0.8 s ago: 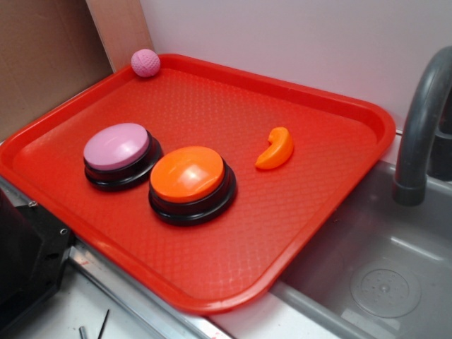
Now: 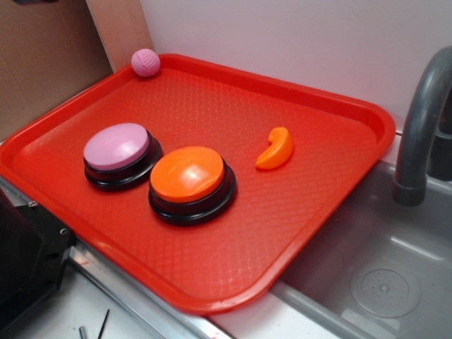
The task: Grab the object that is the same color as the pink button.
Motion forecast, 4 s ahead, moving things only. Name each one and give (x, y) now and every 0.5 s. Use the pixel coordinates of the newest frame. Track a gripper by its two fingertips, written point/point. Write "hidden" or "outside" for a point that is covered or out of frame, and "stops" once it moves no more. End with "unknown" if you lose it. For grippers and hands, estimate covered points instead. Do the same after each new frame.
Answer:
pink textured ball: (145, 63) (145, 63) (145, 63) (145, 63) (145, 63) (146, 63) (146, 60) (115, 23) (100, 0)
robot's right gripper: outside (27, 33)/(85, 11) (80, 47)/(122, 19) (109, 57)/(147, 33) (121, 69)/(156, 51) (135, 67)/(153, 57) (135, 54)/(150, 46) (106, 15)/(125, 9) outside

